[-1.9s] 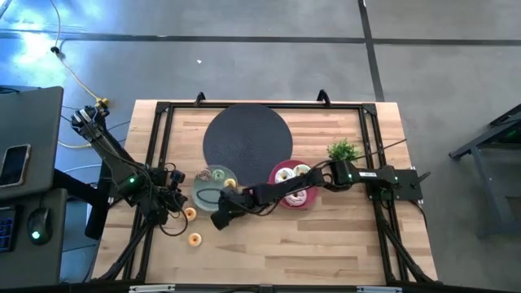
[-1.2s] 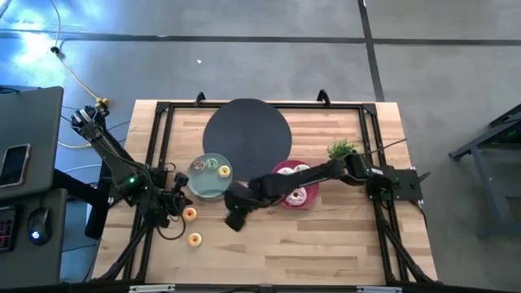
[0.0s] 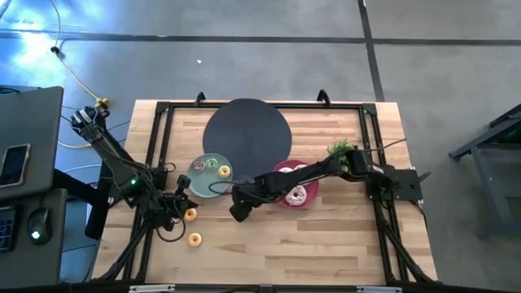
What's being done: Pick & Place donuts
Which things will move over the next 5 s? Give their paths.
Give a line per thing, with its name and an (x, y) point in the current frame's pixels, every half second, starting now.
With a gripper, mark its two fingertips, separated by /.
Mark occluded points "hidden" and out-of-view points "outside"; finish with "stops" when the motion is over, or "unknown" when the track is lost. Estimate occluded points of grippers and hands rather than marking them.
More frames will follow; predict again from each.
small red donut: hidden hidden (229, 201) (219, 183) stops
robot's left gripper: (198, 205)/(198, 205) (198, 204)/(198, 204) (197, 201)/(197, 201) (193, 182)/(193, 182) (190, 180)/(190, 180) (187, 185)/(187, 185) (184, 213)/(184, 213) (193, 220)/(191, 223) (185, 212)/(181, 219) (189, 214)/(186, 221) (188, 216)/(185, 223)
robot's right gripper: (242, 206)/(248, 201) (244, 208)/(247, 204) (227, 199)/(227, 198) (216, 184)/(217, 183) (218, 184)/(220, 180) (223, 187)/(227, 180) (247, 205)/(248, 196) (261, 208)/(264, 199) (260, 206)/(264, 197) (259, 205)/(263, 196) (258, 201)/(262, 192)

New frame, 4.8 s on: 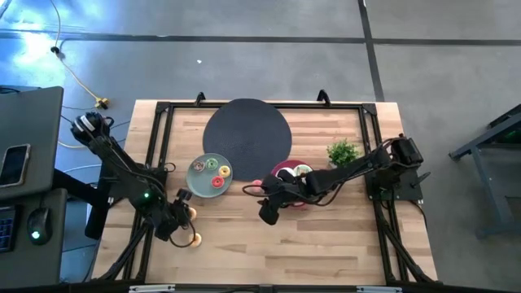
small orange donut with white icing: (190, 214) (191, 213) (201, 213) (214, 212) (215, 215) (218, 214) (219, 216) (220, 214) stops
robot's left gripper: (189, 216)/(185, 223) (189, 215)/(188, 217) (199, 219)/(199, 219) (212, 215)/(212, 215) (211, 219)/(211, 219) (215, 216)/(215, 216) (216, 222)/(216, 222) (217, 218)/(217, 218) stops
robot's right gripper: (258, 203)/(263, 194) (257, 198)/(262, 189) (254, 203)/(258, 195) (243, 211)/(246, 205) (237, 210)/(239, 199) (221, 218)/(219, 203) (222, 218)/(220, 205) (224, 219)/(222, 207) stops

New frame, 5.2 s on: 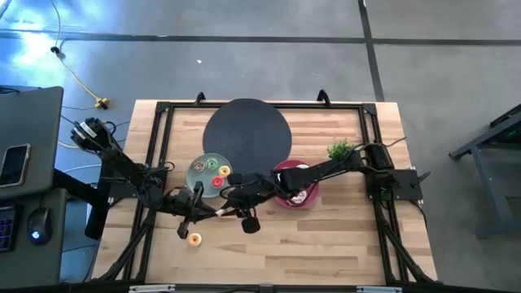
small orange donut with white icing: (220, 212) (222, 204) (212, 187) (207, 181) hidden hidden (204, 191) stops
robot's left gripper: (218, 213)/(218, 214) (219, 207)/(215, 220) (194, 204)/(193, 214) (166, 191)/(167, 198) (163, 187)/(164, 195) (163, 189)/(164, 196) (164, 188)/(165, 195) (165, 188)/(166, 195) stops
robot's right gripper: (222, 216)/(221, 212) (223, 204)/(223, 203) (214, 189)/(215, 188) (209, 182)/(210, 181) (208, 188)/(211, 185) (208, 184)/(212, 179) (209, 193)/(212, 190) (233, 182)/(236, 176) (259, 181)/(262, 176) (256, 187)/(259, 183) (252, 188)/(255, 184)

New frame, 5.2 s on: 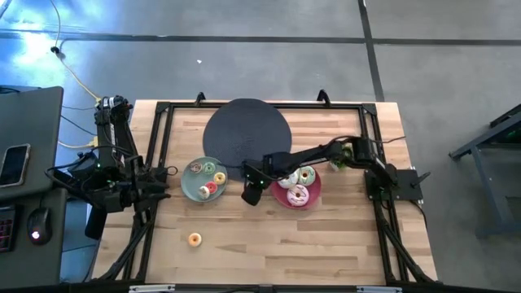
small pink donut: hidden hidden (208, 181) (205, 173) (199, 173) stops
robot's left gripper: (168, 189)/(169, 196) (169, 188)/(170, 195) (169, 188)/(170, 195) (169, 188)/(170, 195) (169, 188)/(170, 195) (177, 200)/(177, 206) (192, 237)/(191, 239) (192, 242)/(183, 251) (195, 238)/(189, 244) (195, 238)/(190, 242) (196, 235)/(196, 235)
robot's right gripper: (251, 192)/(253, 188) (246, 196)/(246, 195) (212, 181)/(212, 181) (207, 175)/(208, 174) (202, 178)/(207, 172) (225, 168)/(229, 158) (257, 177)/(262, 169) (257, 191)/(261, 182) (257, 189)/(262, 180) (257, 189)/(262, 180) (253, 195)/(257, 186)

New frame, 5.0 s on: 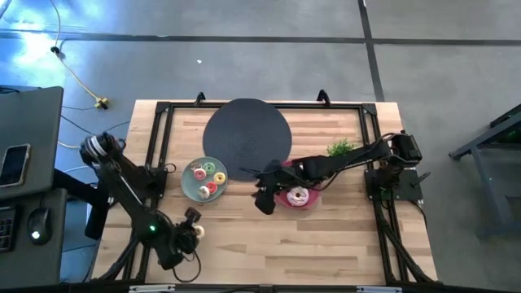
small orange donut with green icing: (198, 232) (205, 222) (203, 216) (215, 209) (221, 203) (222, 200) (224, 199) (228, 188) (215, 186) (203, 188) (197, 188)
robot's left gripper: (196, 235)/(196, 235) (203, 226)/(203, 226) (204, 219)/(204, 219) (214, 215)/(214, 215) (219, 209)/(219, 209) (222, 205)/(222, 205) (226, 197)/(223, 206) (219, 186)/(215, 199) (196, 206)/(192, 217) (188, 220)/(186, 228) (184, 224)/(182, 233)
robot's right gripper: (253, 195)/(257, 186) (235, 205)/(235, 194) (228, 210)/(224, 195) (225, 214)/(220, 198) (226, 214)/(220, 199) (224, 206)/(221, 197) (225, 202)/(224, 200) (231, 203)/(231, 201) (219, 185)/(219, 184) (198, 184)/(199, 183) (196, 183)/(199, 181)

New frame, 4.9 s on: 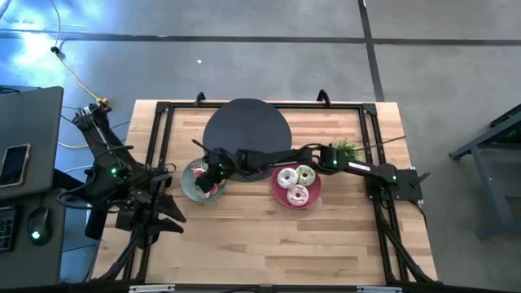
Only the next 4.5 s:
small orange donut with green icing: (199, 187) (189, 190) (187, 190) (187, 190) (187, 190) hidden hidden hidden hidden hidden
robot's left gripper: (185, 223)/(183, 232) (185, 225)/(183, 233) (187, 223)/(185, 232) (198, 213)/(196, 220) (180, 198)/(177, 204) (189, 192)/(187, 197) (188, 189)/(188, 195) (187, 189)/(187, 195) (186, 192)/(187, 197) (189, 190)/(189, 190)
robot's right gripper: (196, 184)/(199, 182) (193, 187)/(197, 183) (194, 180)/(197, 174) (221, 177)/(224, 170) (240, 176)/(242, 169) (252, 181)/(256, 174) stops

